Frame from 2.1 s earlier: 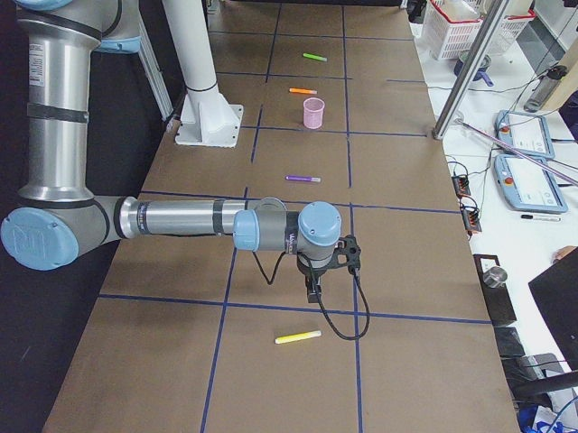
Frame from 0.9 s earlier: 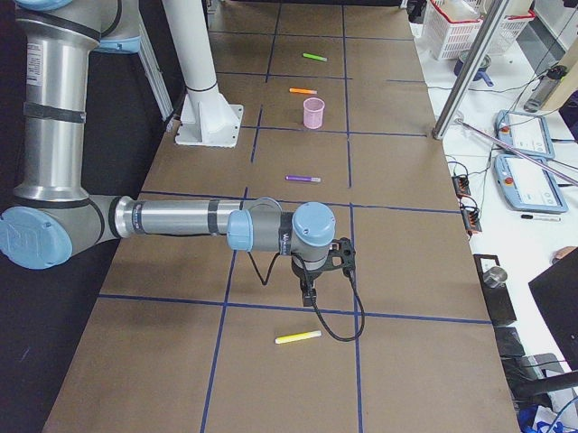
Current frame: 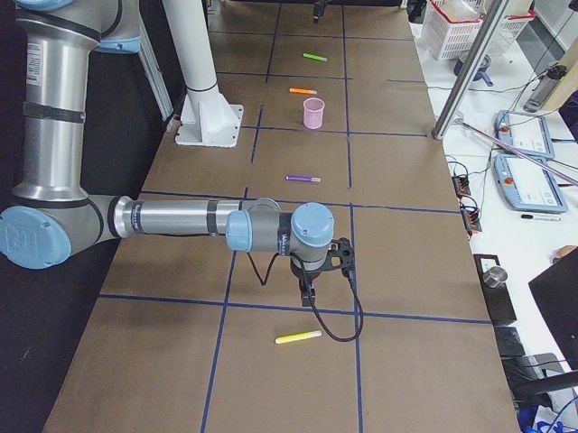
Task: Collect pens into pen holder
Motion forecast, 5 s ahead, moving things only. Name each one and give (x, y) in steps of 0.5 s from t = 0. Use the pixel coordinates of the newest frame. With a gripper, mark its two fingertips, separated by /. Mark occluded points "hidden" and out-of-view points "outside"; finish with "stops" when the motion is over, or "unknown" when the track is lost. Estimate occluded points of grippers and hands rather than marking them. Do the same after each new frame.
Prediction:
green highlighter pen: (314, 57) (314, 57) (314, 57) (315, 57) (316, 57) (318, 56) (332, 51) (345, 47) (338, 64) (331, 80) (326, 90)
robot's left gripper: (320, 19)/(314, 26) (322, 43)/(315, 50) (322, 52)/(315, 59) (318, 57)/(312, 62) (315, 59)/(312, 61) (317, 57)/(315, 59) (329, 51)/(327, 52) (346, 49)/(345, 50) (348, 63)/(346, 64) (332, 85)/(331, 86) (324, 92)/(323, 94)

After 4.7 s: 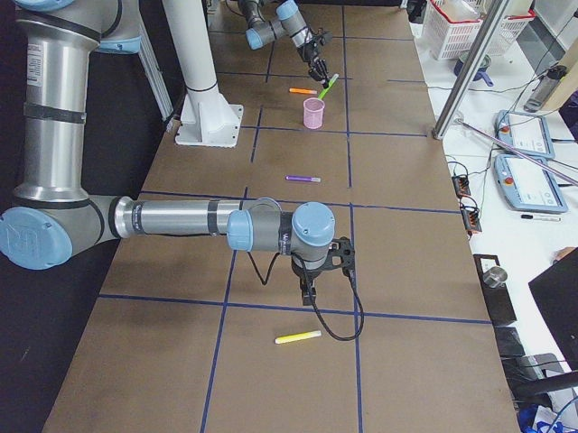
green highlighter pen: (328, 87) (324, 92) (320, 99) (316, 110) stops
robot's left gripper: (329, 88)/(327, 89) (323, 94)/(322, 96) (323, 95)/(319, 98) (324, 89)/(317, 96) (332, 80)/(326, 87) (334, 71)/(329, 79) (334, 69)/(330, 77) stops
robot's right gripper: (303, 266)/(306, 298) (303, 267)/(306, 298) (303, 266)/(306, 298) (302, 263)/(305, 294) (306, 281)/(309, 310) (323, 305)/(328, 332) (314, 314)/(320, 340) (307, 322)/(312, 347) (303, 326)/(308, 348) (301, 325)/(305, 348) (298, 326)/(302, 347)

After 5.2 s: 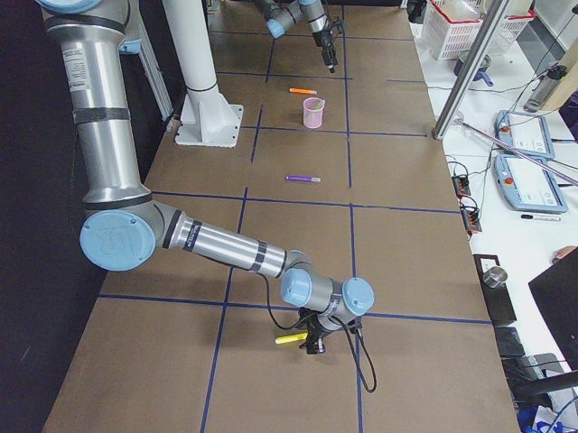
yellow highlighter pen: (298, 337) (298, 337) (316, 309) (344, 265) (348, 196) (348, 123) (336, 101) (322, 93) (317, 105) (315, 109) (315, 109)
robot's left gripper: (335, 68)/(333, 75) (335, 67)/(333, 74) (335, 67)/(332, 74) (334, 67)/(332, 75) (334, 68)/(332, 76) (334, 70)/(331, 77) (334, 72)/(331, 80) (334, 73)/(331, 81) (334, 73)/(331, 81) (327, 76)/(325, 84) (317, 77)/(312, 87)
robot's right gripper: (298, 327)/(302, 345) (300, 331)/(302, 337) (322, 304)/(324, 309) (352, 248)/(355, 252) (362, 167)/(365, 171) (351, 116)/(353, 119) (339, 89)/(340, 92) (325, 88)/(327, 91) (320, 93)/(321, 97) (315, 88)/(322, 104) (323, 85)/(331, 102)

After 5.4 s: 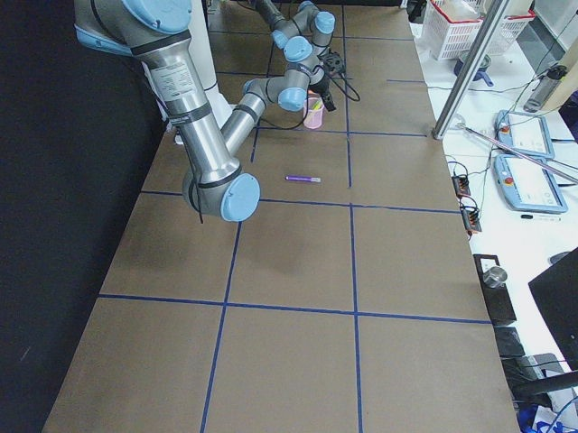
robot's left gripper: (312, 80)/(305, 90) (311, 83)/(305, 92) (312, 85)/(307, 95) (310, 87)/(306, 97) (308, 90)/(305, 96) (307, 92)/(304, 96) (307, 91)/(306, 93) (313, 85)/(312, 87) (327, 77)/(327, 79) (334, 80)/(333, 81) (326, 88)/(326, 89)
robot's right gripper: (327, 90)/(334, 108) (326, 99)/(332, 119) (326, 100)/(331, 120) (325, 101)/(331, 121) (324, 103)/(330, 123) (324, 102)/(329, 122) (324, 102)/(330, 122) (325, 99)/(330, 120) (327, 100)/(332, 120) (329, 102)/(334, 122) (329, 106)/(334, 126)

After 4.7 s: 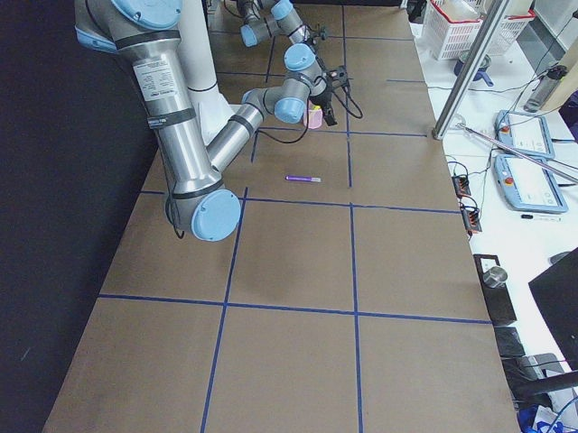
robot's left gripper: (330, 84)/(329, 85) (324, 90)/(324, 91) (321, 93)/(321, 95) (319, 90)/(316, 96) (320, 78)/(316, 85) (328, 71)/(326, 78) (332, 67)/(329, 75) stops
robot's right gripper: (329, 103)/(334, 123) (329, 107)/(334, 127) (329, 109)/(334, 129) (329, 115)/(333, 135) (327, 138)/(330, 157) (321, 158)/(324, 175) (316, 168)/(318, 185) (309, 169)/(311, 184) (306, 170)/(306, 183) (305, 176)/(304, 184) (304, 179)/(304, 182)

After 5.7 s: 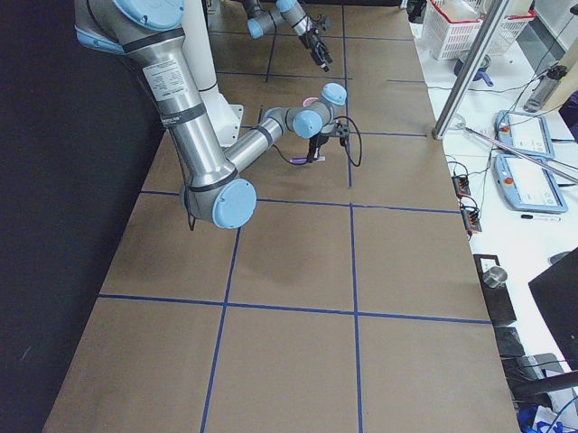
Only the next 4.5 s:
purple highlighter pen: (307, 160) (310, 131) (312, 102) (313, 90) (313, 91) (314, 96) (315, 106) hidden hidden hidden
robot's left gripper: (331, 65)/(328, 73) (330, 65)/(327, 73) (329, 63)/(326, 71) (330, 62)/(326, 69) (330, 62)/(326, 69) (330, 62)/(326, 70) (330, 62)/(326, 70) (337, 57)/(332, 66) (348, 41)/(343, 51) (352, 21)/(346, 31)
robot's right gripper: (309, 154)/(309, 157) (315, 113)/(316, 117) (315, 90)/(316, 94) (312, 87)/(312, 90) (314, 89)/(315, 93) (316, 90)/(316, 93) (317, 89)/(318, 95) (316, 75)/(319, 91) (327, 88)/(330, 107) (348, 130)/(353, 150)

